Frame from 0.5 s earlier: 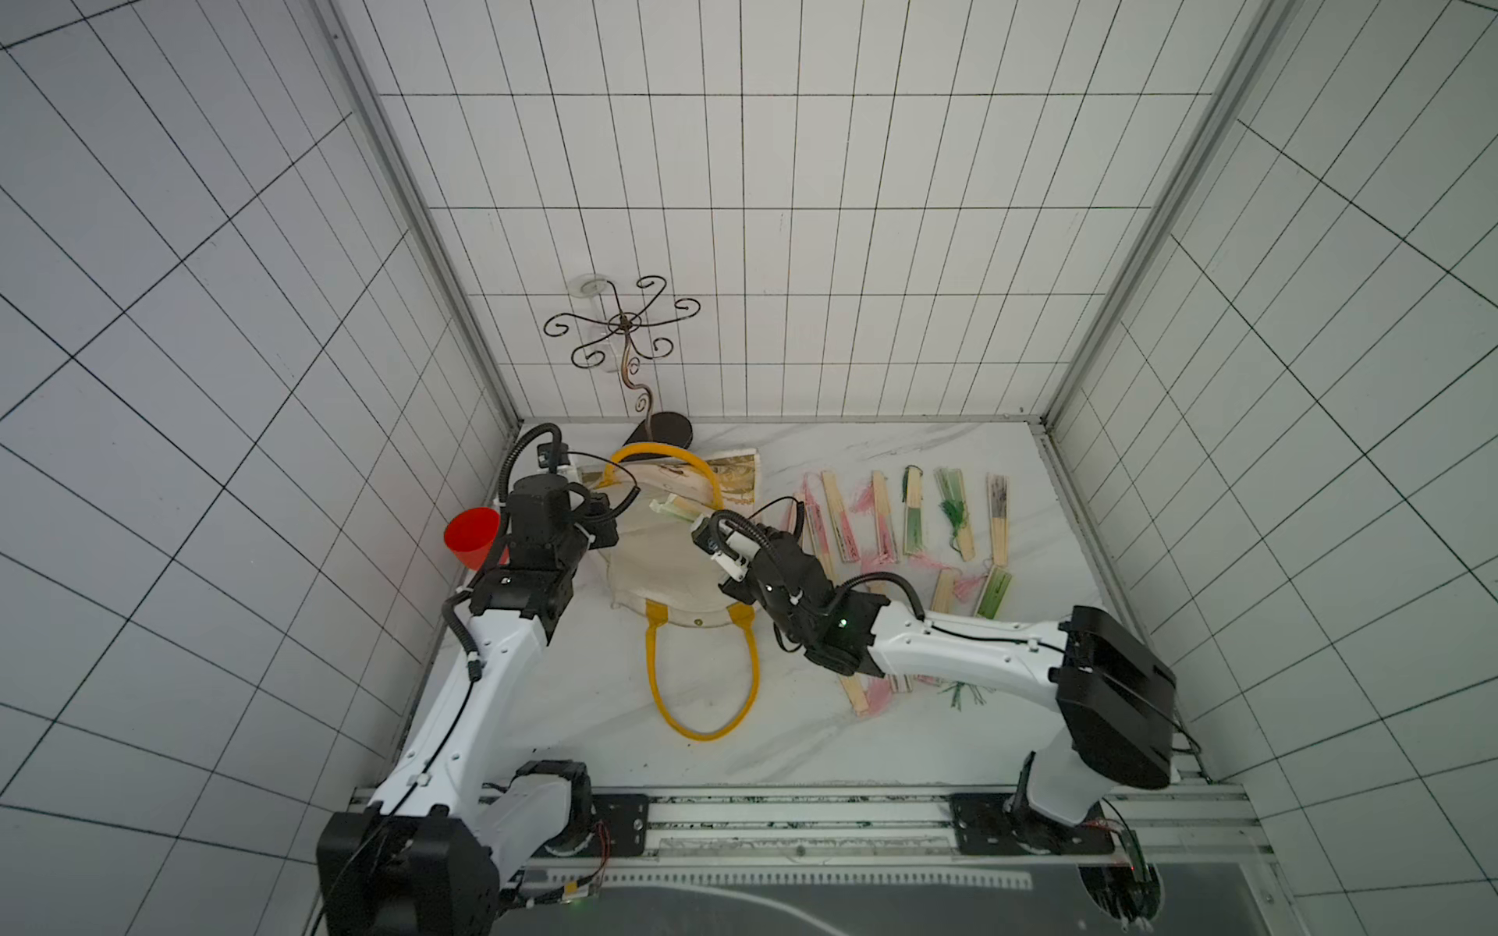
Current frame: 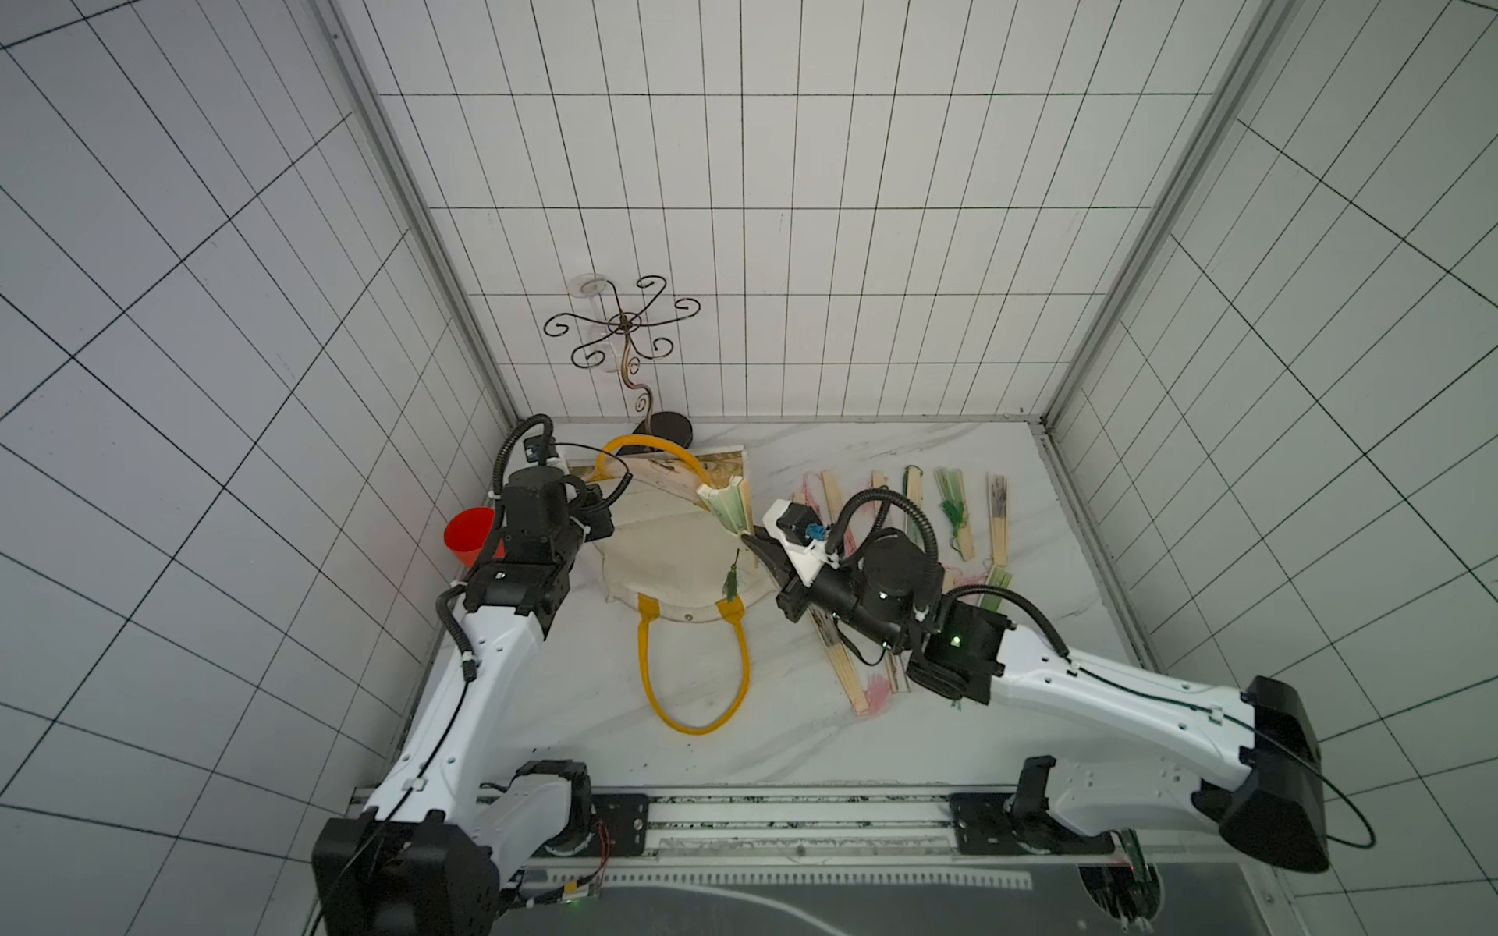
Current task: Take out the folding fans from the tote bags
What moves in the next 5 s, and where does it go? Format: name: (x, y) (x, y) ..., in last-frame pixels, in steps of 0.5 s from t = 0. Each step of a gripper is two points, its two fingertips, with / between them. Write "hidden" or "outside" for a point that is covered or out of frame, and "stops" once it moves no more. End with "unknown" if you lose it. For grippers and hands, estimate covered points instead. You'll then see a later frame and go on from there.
cream tote bag with yellow handles: (672, 552) (664, 543) (656, 535) (681, 533) (679, 550) (642, 517) stops
green folding fan with tassel: (747, 531) (788, 516) (830, 500) (831, 509) (828, 525) (823, 536) (804, 563) (772, 610) (768, 629) stops
left gripper: (613, 487)/(606, 496) (590, 482)/(583, 493) (567, 478)/(560, 489) (574, 497)/(570, 511) (586, 549)/(582, 563) (568, 535)/(566, 552) (552, 492)/(549, 504) (538, 449)/(526, 446) (535, 438)/(521, 429) stops
right gripper: (742, 538)/(751, 531) (786, 525)/(791, 525) (830, 512)/(830, 518) (831, 518)/(831, 525) (828, 532)/(828, 539) (823, 543)/(823, 550) (805, 566)/(805, 574) (774, 611)/(776, 620) (770, 629)/(775, 639) (772, 632)/(777, 643) (760, 639)/(766, 651)

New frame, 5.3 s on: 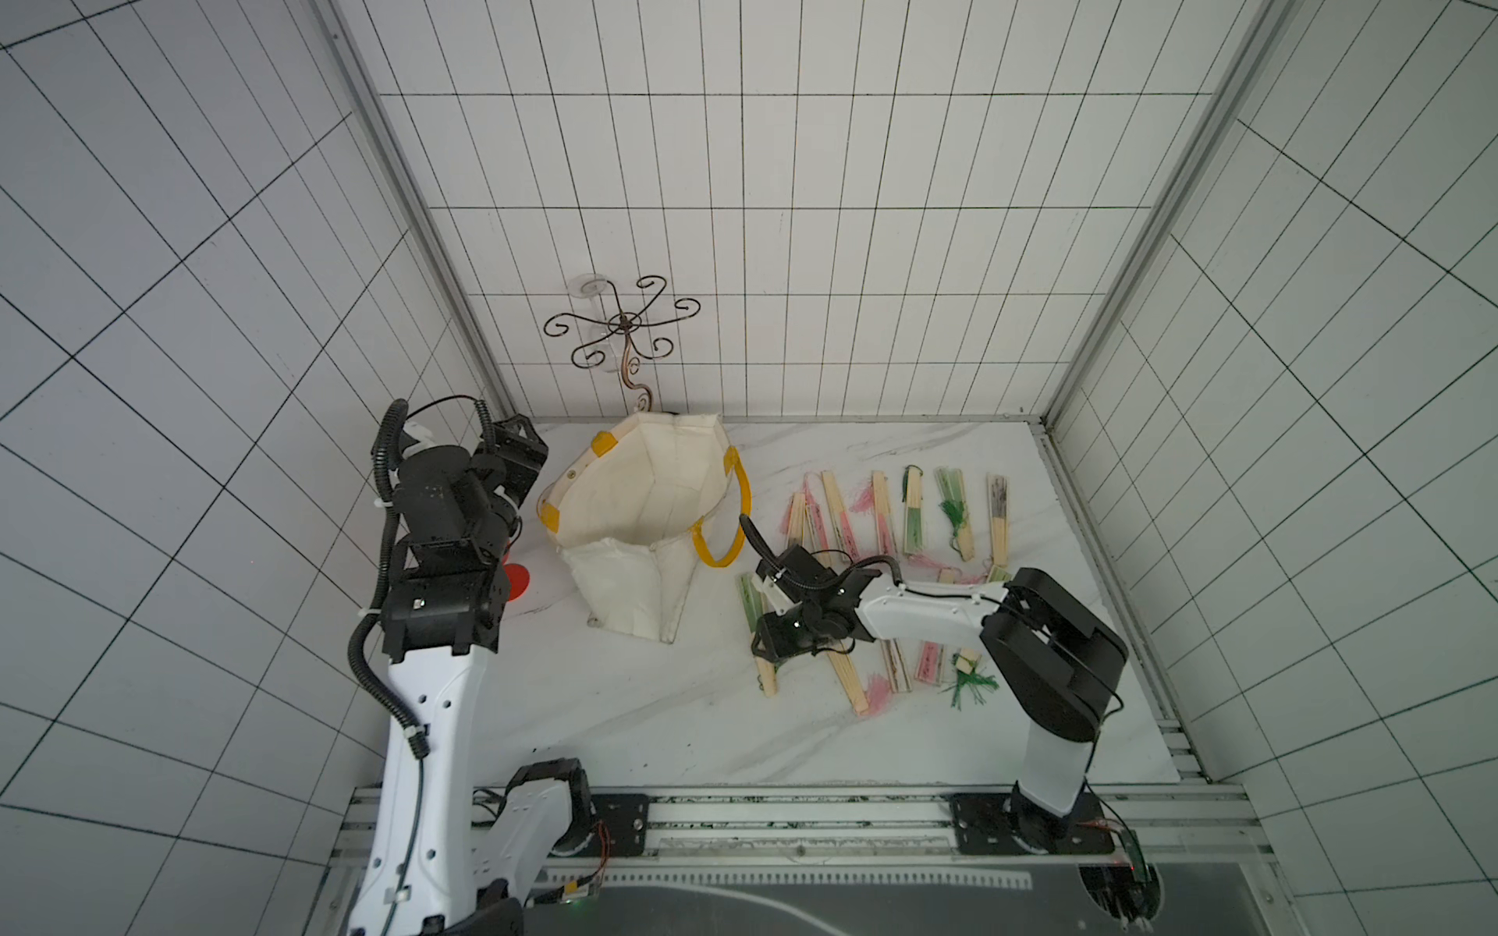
cream tote bag with yellow handles: (641, 517) (641, 517) (641, 517) (641, 517) (641, 517) (645, 515) (662, 505) (672, 503) (681, 500) (697, 497) (698, 496)
left gripper: (543, 442)/(529, 431) (543, 442)/(529, 431) (540, 470)/(525, 460) (538, 498)/(522, 490) (547, 523)/(530, 516) (573, 537)/(553, 530) (593, 548)/(572, 537) (617, 569)/(596, 548) (639, 576)/(618, 546) (657, 566)/(638, 538) (662, 562)/(641, 532)
right gripper: (751, 641)/(758, 655) (749, 639)/(763, 658) (835, 588)/(841, 612) (920, 538)/(918, 566) (992, 508)/(983, 538) (1035, 510)/(1021, 541) (1037, 521)/(1017, 551) (1026, 525)/(1005, 559) (1015, 528)/(994, 566) (983, 530)/(971, 574) (969, 539)/(961, 583)

